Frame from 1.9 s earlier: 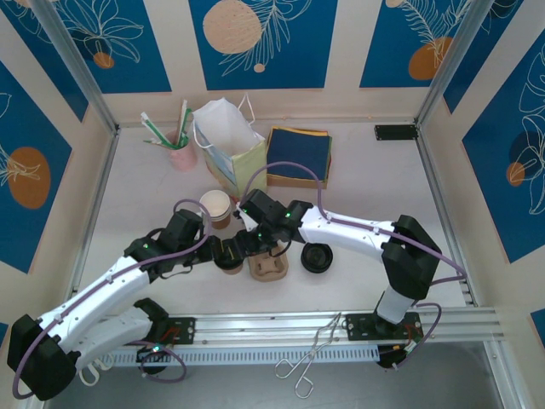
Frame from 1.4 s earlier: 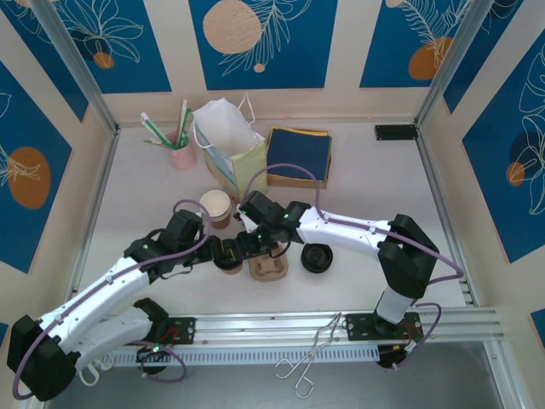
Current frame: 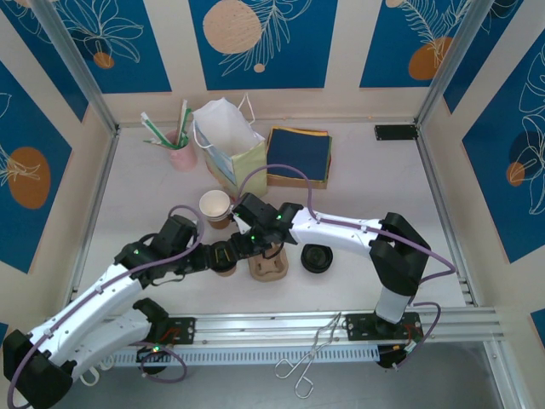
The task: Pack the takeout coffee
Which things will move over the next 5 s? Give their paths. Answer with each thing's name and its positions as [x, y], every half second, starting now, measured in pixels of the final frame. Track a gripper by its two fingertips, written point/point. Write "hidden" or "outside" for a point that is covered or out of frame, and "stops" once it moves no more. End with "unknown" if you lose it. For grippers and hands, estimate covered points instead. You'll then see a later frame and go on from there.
robot's left gripper: [204, 260]/[213, 258] [208, 260]/[214, 259] [208, 258]/[214, 257] [207, 253]/[217, 251] [206, 249]/[214, 247] [204, 254]/[211, 253] stops
robot's right gripper: [233, 256]/[242, 253] [232, 256]/[241, 253] [233, 255]/[242, 252] [233, 253]/[244, 249] [233, 244]/[243, 240] [227, 240]/[237, 236] [220, 239]/[231, 236] [221, 240]/[230, 237] [223, 242]/[236, 237] [225, 250]/[241, 244] [229, 255]/[245, 250]

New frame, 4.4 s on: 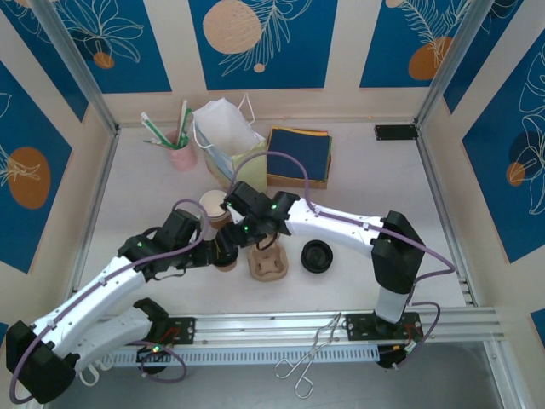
robot's left gripper: [203, 255]/[213, 253] [205, 254]/[214, 253] [207, 252]/[215, 251] [208, 253]/[216, 252] [209, 253]/[216, 252] [206, 253]/[214, 251] [198, 246]/[216, 243] [196, 221]/[227, 218] [195, 217]/[227, 215] [191, 223]/[223, 222] [190, 222]/[222, 222]
robot's right gripper: [223, 246]/[238, 240] [230, 256]/[246, 251] [229, 254]/[243, 250] [230, 256]/[242, 252] [230, 256]/[241, 253] [229, 253]/[241, 250] [230, 244]/[244, 240] [256, 230]/[280, 224] [270, 242]/[290, 237] [258, 246]/[275, 242] [259, 246]/[275, 243]

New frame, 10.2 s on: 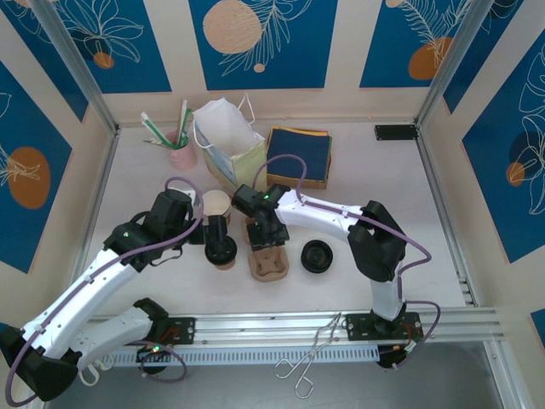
cardboard cup carrier: [265, 245] [266, 241] [274, 235] [292, 225] [309, 213] [313, 218] [312, 218] [308, 225] [305, 232] stops
pastel paper bag: [232, 153] [232, 153] [232, 153] [232, 153] [232, 153] [233, 153] [236, 150] [238, 153] [241, 156] stops
robot's left gripper: [190, 225]/[221, 224] [200, 230]/[229, 228] [199, 227]/[226, 224] [200, 185]/[223, 179] [209, 159]/[229, 151] [221, 153]/[233, 148] [229, 150]/[231, 149] [238, 154]/[240, 153] [251, 160]/[252, 160] [248, 163]/[256, 160] [236, 166]/[256, 160]
robot's right gripper: [261, 247]/[273, 244] [262, 245]/[274, 242] [267, 240]/[279, 237] [285, 228]/[298, 226] [305, 215]/[318, 215] [311, 214]/[324, 214] [309, 213]/[322, 213] [312, 212]/[324, 212] [314, 211]/[326, 212] [311, 218]/[324, 218] [299, 230]/[315, 229]

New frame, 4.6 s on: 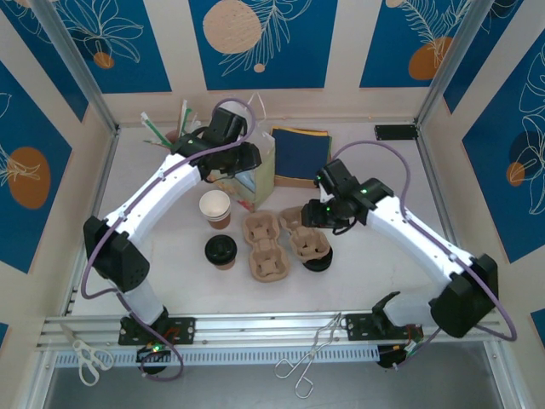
cardboard cup carrier: [304, 233] [304, 233] [304, 234] [305, 234] [305, 233] [304, 234] [305, 233] [309, 227] [322, 214] [327, 211] [332, 207]
robot's left gripper: [247, 164]/[256, 161] [233, 165]/[255, 160] [228, 169]/[252, 163] [228, 169]/[252, 164] [228, 172]/[252, 167] [227, 172]/[251, 166] [227, 172]/[251, 166] [227, 172]/[251, 166] [227, 173]/[250, 168] [228, 172]/[250, 166] [230, 153]/[250, 148]
robot's right gripper: [307, 221]/[321, 221] [299, 230]/[314, 229] [296, 233]/[312, 231] [296, 233]/[312, 231] [297, 230]/[315, 228] [296, 232]/[312, 230] [298, 232]/[309, 231] [303, 224]/[314, 223] [320, 208]/[331, 209] [328, 204]/[339, 205] [328, 203]/[339, 204]

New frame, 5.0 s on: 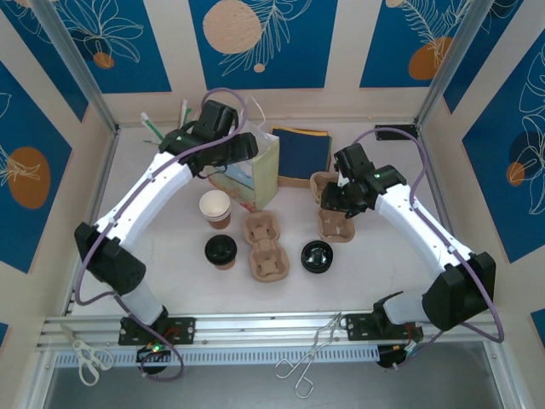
cardboard cup carrier: [332, 207] [332, 204] [332, 204] [319, 199] [301, 177] [282, 147] [267, 137] [254, 132] [241, 127] [241, 136] [244, 148]
robot's left gripper: [230, 153]/[250, 148] [240, 157]/[245, 156] [256, 165]/[260, 164] [245, 168]/[257, 166] [215, 159]/[248, 154] [190, 166]/[224, 160] [170, 187]/[205, 181] [166, 191]/[202, 186] [160, 189]/[197, 186] [158, 188]/[196, 184] [156, 185]/[194, 181]
robot's right gripper: [328, 203]/[339, 204] [328, 201]/[339, 202] [328, 201]/[339, 202] [316, 198]/[327, 198] [297, 176]/[308, 174] [278, 148]/[290, 145] [261, 128]/[273, 123] [236, 110]/[246, 104] [233, 126]/[242, 120] [238, 140]/[247, 134] [243, 150]/[252, 143]

